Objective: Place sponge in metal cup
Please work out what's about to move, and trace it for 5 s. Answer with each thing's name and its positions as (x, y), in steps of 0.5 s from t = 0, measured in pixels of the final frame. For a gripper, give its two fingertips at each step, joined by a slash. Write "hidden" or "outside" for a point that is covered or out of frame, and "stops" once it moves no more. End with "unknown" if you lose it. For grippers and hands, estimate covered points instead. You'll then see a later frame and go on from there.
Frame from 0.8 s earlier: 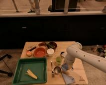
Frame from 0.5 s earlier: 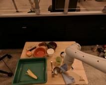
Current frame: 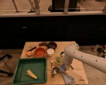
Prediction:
blue sponge: (63, 68) (62, 68) (65, 65) (62, 65) (59, 67) (56, 70) (55, 71) (54, 72) (54, 72) (55, 72) (55, 72)
robot's right gripper: (64, 67)/(63, 66) (63, 67)/(63, 66) (66, 64)/(65, 63) (63, 63)/(62, 63) (58, 65)/(57, 65) (57, 68)/(56, 67) (55, 69)/(54, 69) (54, 70)/(53, 69) (54, 70)/(53, 70) (55, 70)/(54, 70) (59, 71)/(51, 70)

